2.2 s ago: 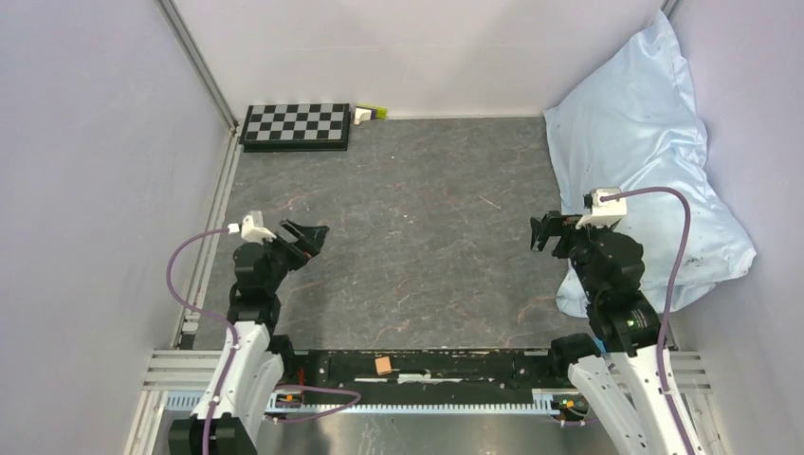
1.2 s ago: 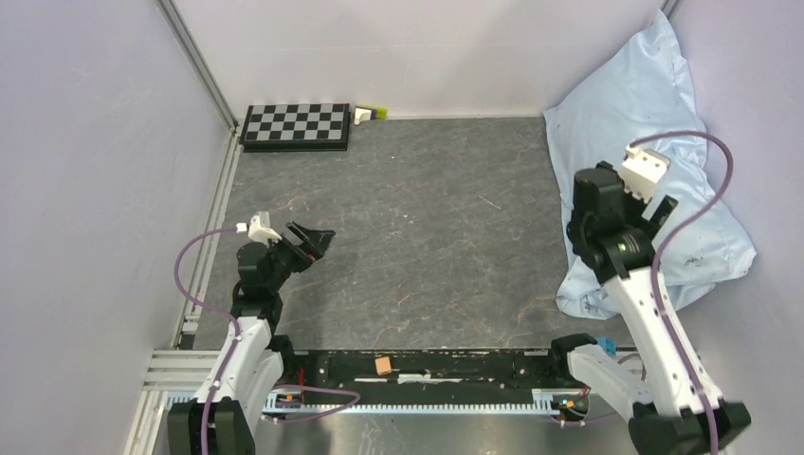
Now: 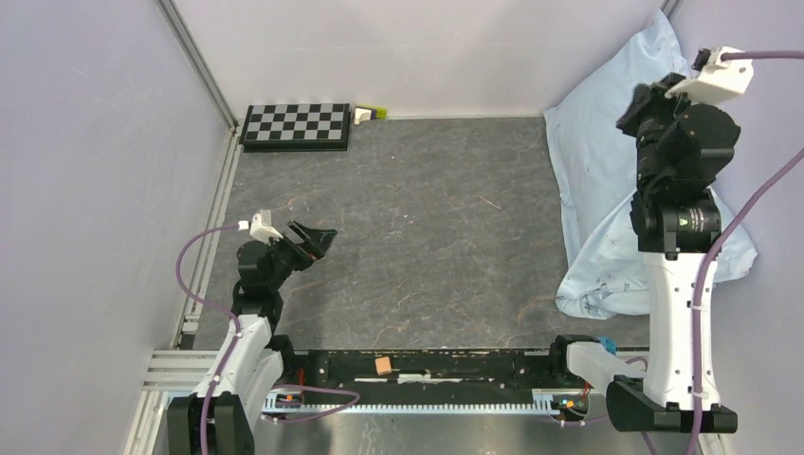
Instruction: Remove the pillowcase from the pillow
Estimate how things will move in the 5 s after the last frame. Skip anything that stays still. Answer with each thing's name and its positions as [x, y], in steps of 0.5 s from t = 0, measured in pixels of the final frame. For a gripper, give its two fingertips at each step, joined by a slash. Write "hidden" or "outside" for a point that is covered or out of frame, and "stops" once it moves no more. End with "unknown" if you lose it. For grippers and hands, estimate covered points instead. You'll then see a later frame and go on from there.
light blue pillowcase: [642, 184] [642, 184] [638, 182] [633, 181] [569, 180] [413, 201] [370, 183] [365, 166] [358, 172] [353, 179] [350, 187]
robot's left gripper: [316, 243]/[335, 231] [316, 243]/[335, 231] [317, 243]/[335, 231] [317, 242]/[336, 231] [317, 242]/[336, 231] [317, 241]/[335, 230] [311, 240]/[330, 231] [314, 249]/[333, 237] [314, 248]/[333, 236] [314, 245]/[333, 235] [353, 238]/[376, 237]
robot's right gripper: [641, 86]/[641, 86] [619, 147]/[662, 171] [651, 212]/[681, 242] [664, 231]/[664, 231] [615, 142]/[615, 142] [427, 154]/[427, 154] [428, 180]/[455, 171] [488, 203]/[526, 198] [488, 206]/[510, 203] [415, 243]/[434, 228] [468, 227]/[501, 220]

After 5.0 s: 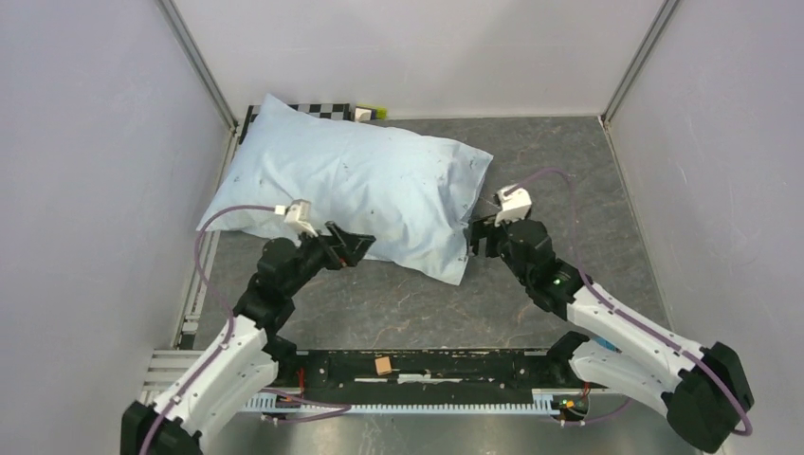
light blue pillowcase: [350, 187] [349, 187] [347, 186] [343, 189] [337, 195] [336, 198] [335, 200] [335, 200] [335, 201] [334, 207] [333, 207]
robot's left gripper: [350, 238]/[372, 236] [445, 222]/[482, 242] [432, 225]/[455, 243] [413, 226]/[413, 226] [388, 257]/[388, 257] [388, 263]/[388, 263] [383, 265]/[384, 266] [383, 266]/[383, 266] [383, 268]/[384, 269] [383, 250]/[416, 270] [400, 257]/[433, 278]
robot's right gripper: [464, 229]/[497, 220] [511, 224]/[546, 231] [543, 224]/[577, 237] [482, 243]/[514, 242] [446, 260]/[468, 252] [429, 245]/[448, 235] [447, 241]/[463, 245] [440, 244]/[449, 254] [433, 228]/[433, 228] [426, 228]/[426, 228] [428, 223]/[428, 223]

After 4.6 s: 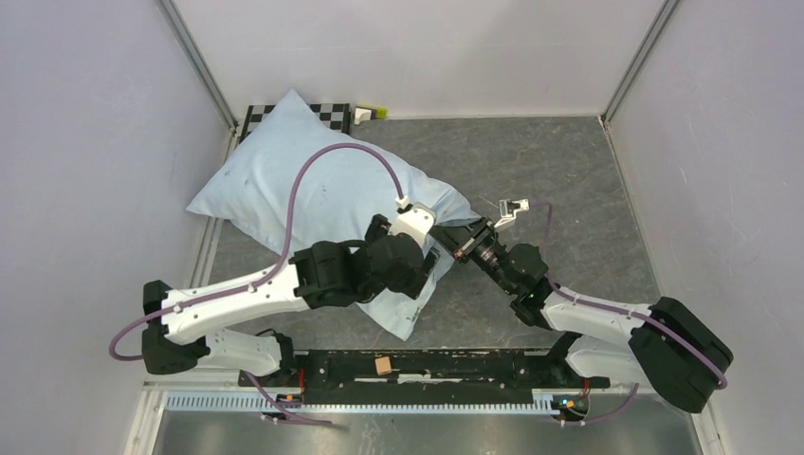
robot's left gripper: [388, 249]/[422, 271] [405, 256]/[439, 276] [405, 246]/[409, 247] [387, 237]/[387, 237] [390, 241]/[390, 241] [383, 245]/[383, 245] [379, 245]/[379, 245] [395, 233]/[395, 233] [401, 233]/[401, 233] stops
robot's right gripper: [427, 228]/[427, 228] [426, 224]/[426, 224] [431, 222]/[431, 222] [429, 237]/[441, 236] [415, 262]/[422, 260] [441, 261]/[452, 262] [439, 253]/[457, 252] [423, 250]/[434, 245] [426, 230]/[434, 228] [441, 228]/[448, 228] [450, 237]/[465, 239]

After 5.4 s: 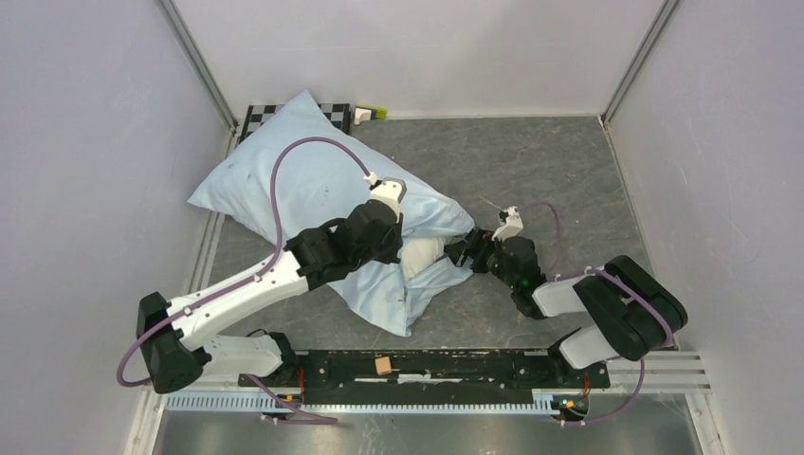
light blue pillowcase: [334, 209] [330, 207] [325, 205] [339, 209] [350, 207] [352, 203] [352, 199] [351, 200] [367, 207] stops
white pillow: [334, 207] [330, 206] [325, 205] [339, 209] [350, 207] [352, 203] [352, 199] [352, 200] [367, 207] hidden [371, 202]
robot's left gripper: [401, 242]/[401, 242] [399, 237]/[399, 237] [398, 235]/[398, 235] [375, 228]/[375, 228] [352, 227]/[379, 229] [379, 282]/[408, 302] [364, 287]/[392, 294] [374, 284]/[384, 277] [359, 268]/[359, 268] [377, 279]/[392, 277] [415, 315]/[438, 325]
robot's right gripper: [444, 247]/[465, 249] [422, 247]/[442, 250] [403, 237]/[424, 247] [417, 230]/[417, 230] [447, 226]/[447, 226] [430, 196]/[430, 196] [432, 196]/[432, 196] [434, 201]/[434, 201] [450, 206]/[450, 206] [465, 208]/[465, 208] [457, 199]/[457, 199]

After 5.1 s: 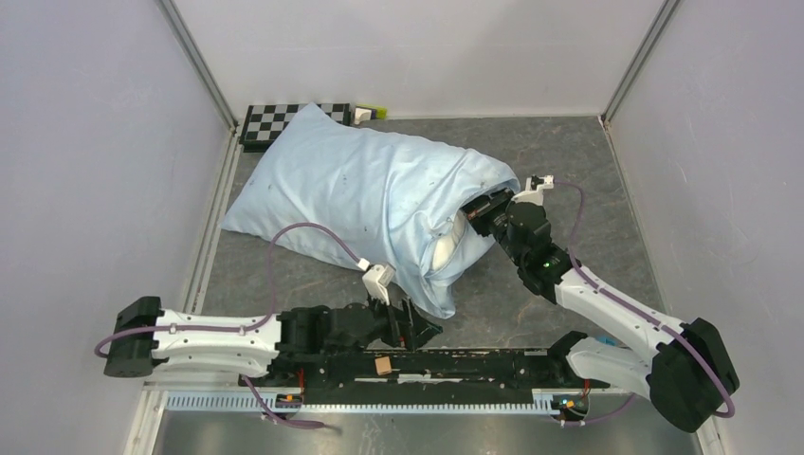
light blue pillowcase: [369, 201] [369, 201] [371, 199] [378, 196] [378, 195] [376, 205] [352, 199] [347, 200] [342, 201] [336, 206] [329, 214]
white pillow: [371, 202] [371, 202] [372, 202] [381, 201] [382, 204] [381, 212] [357, 206] [353, 208] [348, 210] [343, 215] [336, 224]
robot's left gripper: [416, 318]/[441, 327] [432, 304]/[446, 306] [430, 308]/[430, 308] [379, 279]/[379, 279] [350, 256]/[350, 256] [353, 262]/[375, 259] [365, 265]/[390, 272] [394, 249]/[423, 269] [404, 241]/[420, 252] [414, 207]/[422, 211] [411, 181]/[414, 182]
robot's right gripper: [457, 195]/[457, 195] [454, 196]/[454, 196] [455, 193]/[455, 193] [474, 200]/[474, 200] [474, 219]/[474, 219] [475, 241]/[475, 241] [445, 232]/[445, 232] [435, 237]/[435, 237] [432, 238]/[432, 238] [425, 251]/[425, 251] [412, 270]/[412, 270]

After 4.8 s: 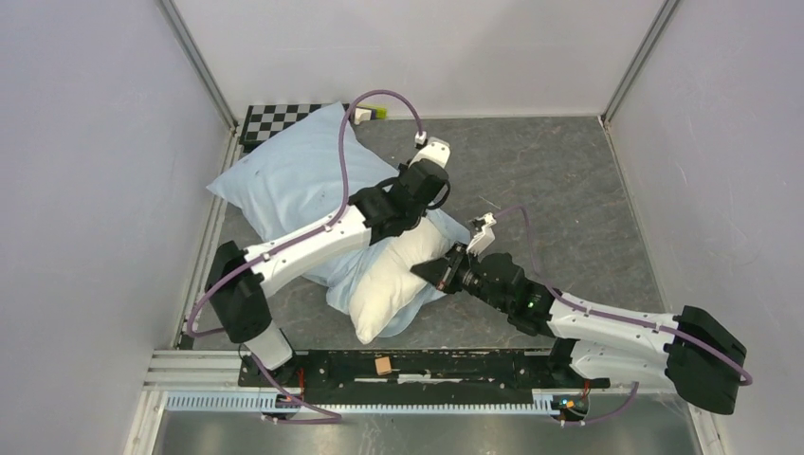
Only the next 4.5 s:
light blue pillowcase: [329, 214] [327, 216] [324, 218] [321, 213] [318, 206] [317, 204] [317, 204] [314, 207] [311, 215] [309, 219]
white pillow: [337, 224] [334, 225] [332, 226] [328, 221] [326, 213] [324, 210] [324, 210] [320, 211] [313, 216] [310, 220]
robot's left gripper: [409, 189]/[414, 191] [384, 180]/[390, 181] [367, 183]/[401, 189] [335, 207]/[372, 218] [374, 267]/[402, 291] [378, 254]/[411, 282] [353, 241]/[388, 265] [372, 255]/[374, 256] [347, 256]/[347, 256] [334, 255]/[334, 255]
robot's right gripper: [413, 269]/[413, 269] [424, 262]/[424, 262] [410, 256]/[410, 256] [408, 241]/[408, 241] [397, 237]/[397, 237] [392, 232]/[392, 232] [396, 230]/[396, 230] [396, 235]/[397, 235] [420, 208]/[452, 206] [421, 237]/[451, 217]

